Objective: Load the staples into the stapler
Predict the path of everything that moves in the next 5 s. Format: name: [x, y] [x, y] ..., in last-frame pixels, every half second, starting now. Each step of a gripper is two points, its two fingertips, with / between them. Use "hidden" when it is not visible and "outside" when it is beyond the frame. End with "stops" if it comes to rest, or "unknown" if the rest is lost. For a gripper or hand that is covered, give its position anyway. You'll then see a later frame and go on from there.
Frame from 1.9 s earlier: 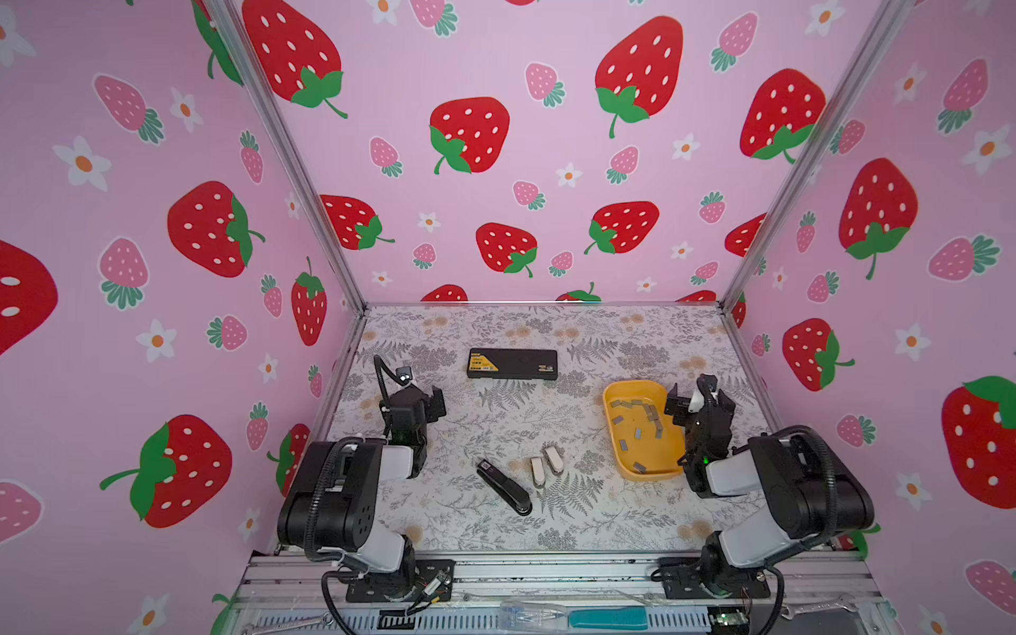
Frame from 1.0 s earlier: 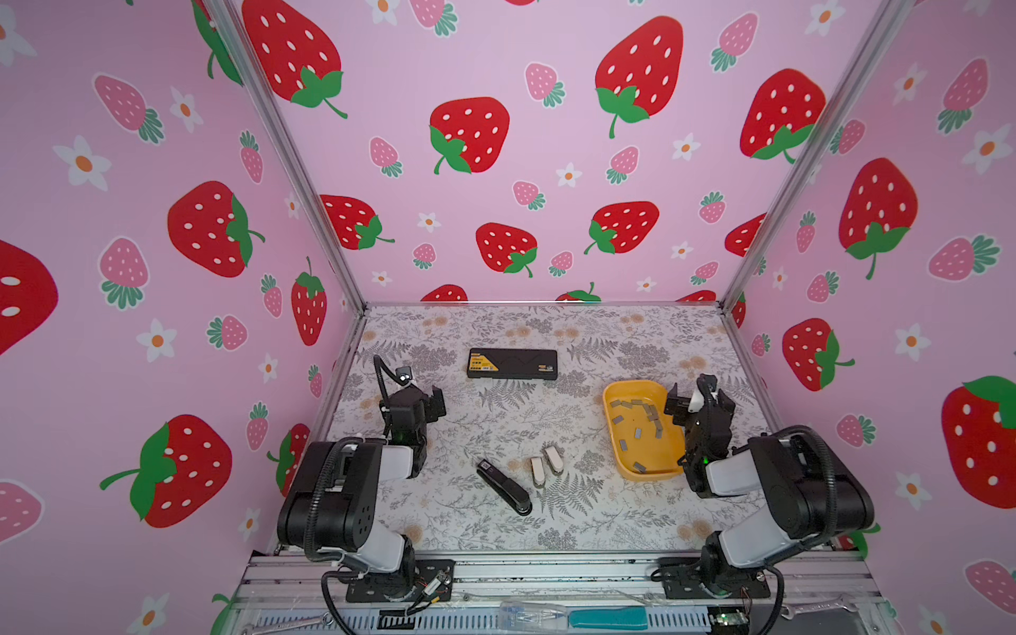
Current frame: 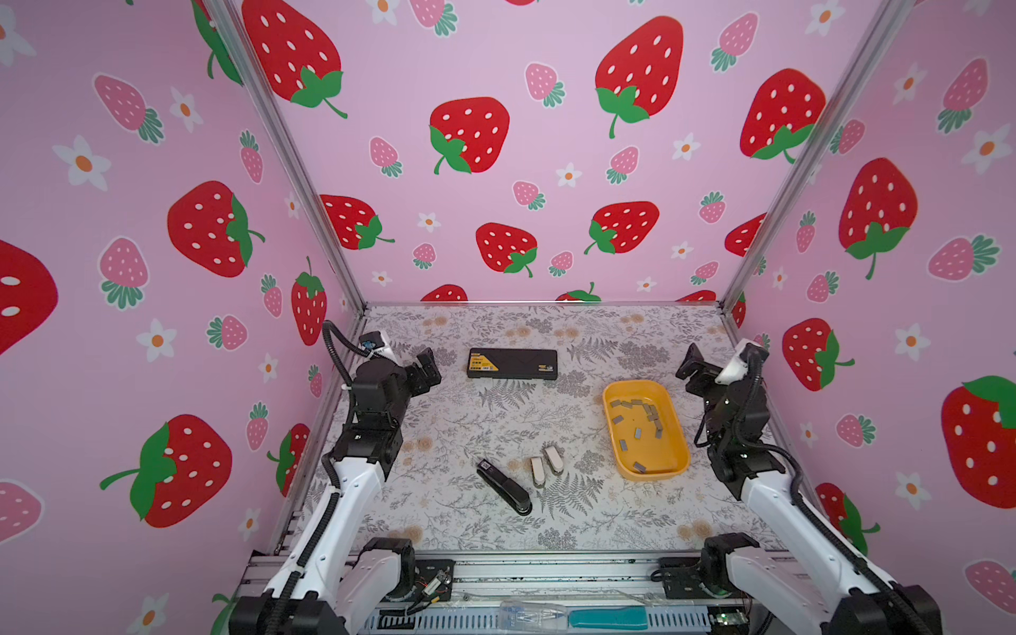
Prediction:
robot's left gripper: [390, 363]/[429, 351] [464, 359]/[499, 366] [537, 394]/[544, 425] [559, 431]/[552, 456] [568, 452]/[557, 473] [568, 447]/[556, 468] [564, 455]/[552, 472] [566, 456]/[556, 470] [562, 463]/[558, 468] [580, 422]/[579, 431] [570, 421]/[573, 430]
robot's right gripper: [693, 345]/[731, 362] [646, 378]/[673, 380] [631, 409]/[654, 408] [639, 403]/[665, 402] [652, 399]/[681, 398] [650, 403]/[681, 401] [649, 402]/[681, 400] [649, 402]/[681, 400] [649, 402]/[681, 400] [653, 403]/[687, 406] [634, 417]/[647, 417]

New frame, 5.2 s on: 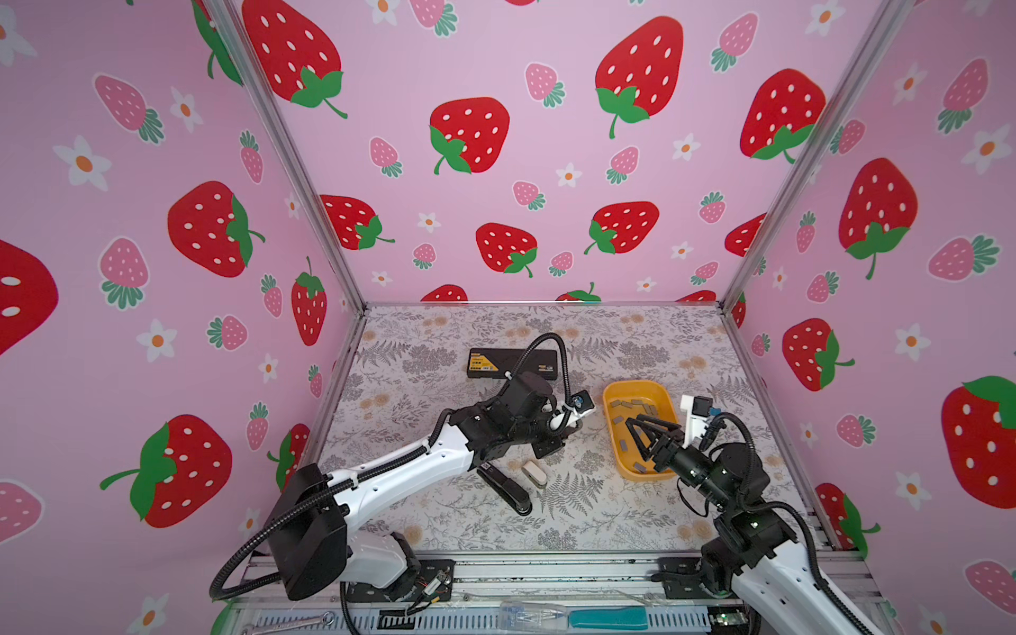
robot's right gripper: [626, 421]/[635, 419] [599, 431]/[606, 428] [585, 432]/[593, 429] [587, 428]/[594, 427] [582, 420]/[587, 419] [578, 419]/[582, 418] [577, 418]/[580, 418] [587, 424]/[592, 423] [616, 420]/[619, 416] [586, 434]/[589, 430] [581, 433]/[584, 429]

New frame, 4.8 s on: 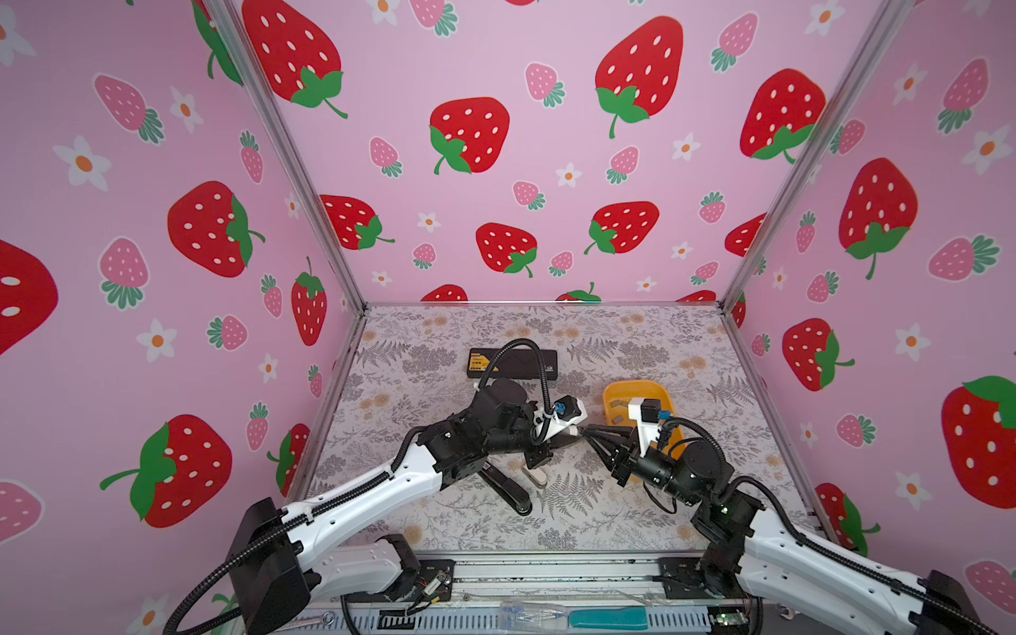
small beige stapler: [564, 438] [564, 437] [563, 434] [558, 434] [557, 445] [557, 454] [556, 463] [558, 465] [570, 443] [578, 430] hidden
robot's left gripper: [574, 428]/[577, 438] [575, 428]/[578, 438] [575, 422]/[578, 432] [574, 416]/[578, 427] [576, 434]/[577, 446] [580, 458]/[579, 469] [580, 464]/[579, 475] [580, 463]/[579, 475] [561, 424]/[569, 465] [464, 409]/[502, 420] [438, 430]/[477, 433]
robot's right gripper: [584, 433]/[587, 429] [579, 431]/[582, 427] [575, 431]/[579, 427] [572, 440]/[577, 434] [586, 474]/[597, 444] [571, 496]/[574, 463] [560, 486]/[564, 461] [557, 478]/[560, 463] [556, 457]/[561, 447] [568, 441]/[577, 438] [567, 452]/[576, 449]

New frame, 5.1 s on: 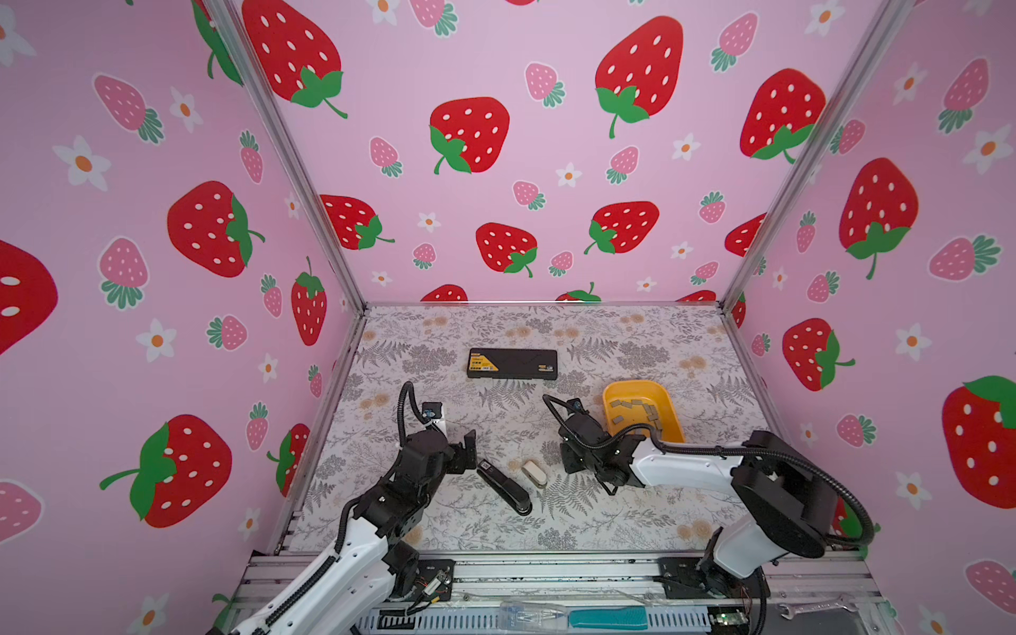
robot's left gripper: [434, 431]/[473, 432] [429, 435]/[468, 436] [429, 435]/[468, 436] [431, 431]/[470, 434] [473, 360]/[508, 381] [520, 376]/[529, 410] [540, 433]/[533, 461] [553, 466]/[542, 486] [550, 466]/[539, 485] [547, 467]/[538, 484] [544, 473]/[540, 481]
robot's right gripper: [566, 446]/[575, 444] [571, 430]/[581, 430] [569, 427]/[586, 427] [563, 410]/[586, 408] [585, 408]/[609, 402] [597, 421]/[624, 412] [619, 410]/[648, 407] [633, 407]/[663, 407] stops

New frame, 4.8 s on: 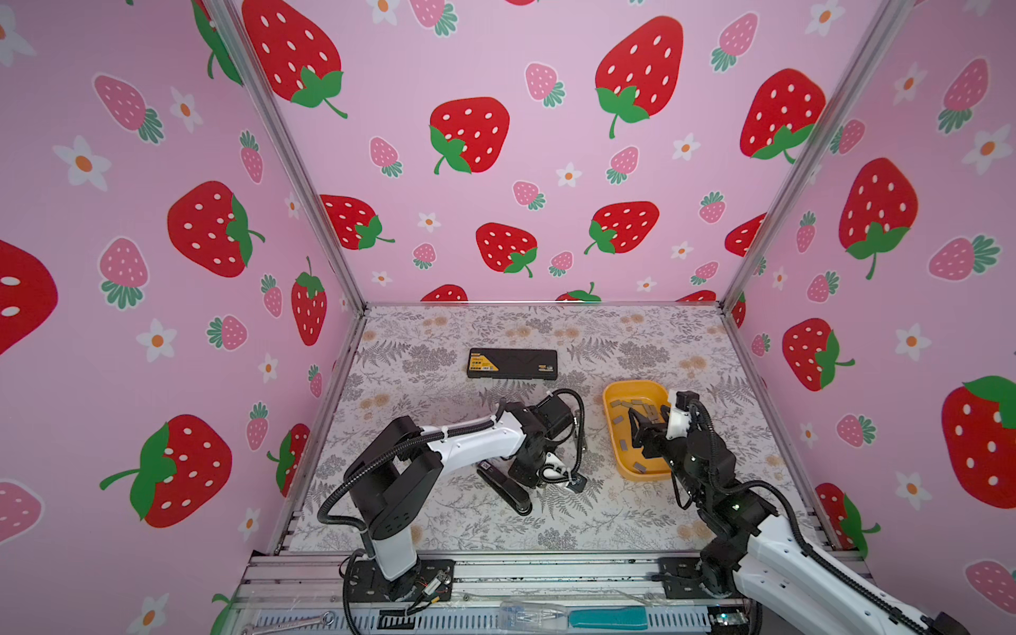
robot's left gripper: [545, 472]/[539, 483] [552, 444]/[549, 453] [560, 416]/[560, 426] [566, 425]/[564, 435] [567, 431]/[565, 441] [563, 434]/[562, 444] [565, 426]/[564, 436] [570, 415]/[570, 426] [568, 425]/[568, 435] stops
robot's right gripper: [632, 409]/[660, 408] [621, 415]/[644, 410] [591, 434]/[607, 422] [579, 438]/[591, 429] [573, 436]/[585, 429] [569, 431]/[580, 425] [567, 428]/[578, 422] [564, 430]/[576, 425] [595, 426]/[598, 423] [577, 435]/[580, 433] [572, 436]/[574, 434]

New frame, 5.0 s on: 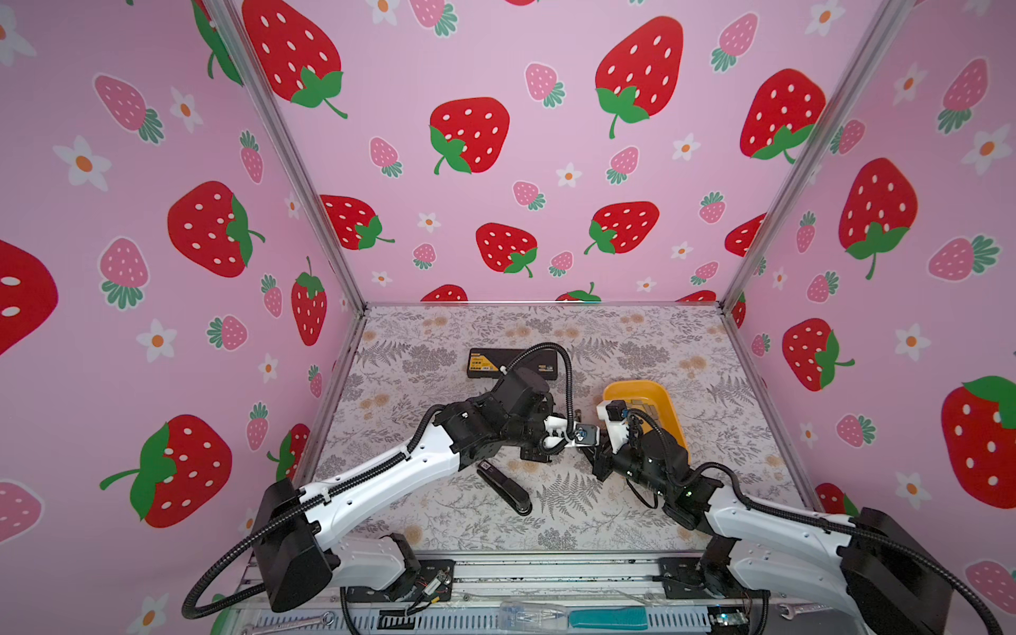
robot's left gripper: [574, 430]/[573, 441] [586, 435]/[584, 446] [585, 438]/[583, 450] [586, 456]/[583, 467] [589, 468]/[586, 479] [590, 470]/[586, 481] [582, 452]/[578, 471] [526, 379]/[536, 413] stops
robot's right gripper: [572, 436]/[574, 434] [565, 438]/[567, 436] [579, 448]/[589, 436] [588, 484]/[599, 448] [573, 493]/[580, 460] [558, 478]/[563, 461] [556, 464]/[561, 453] [549, 432]/[558, 426] [548, 442]/[557, 438] stops

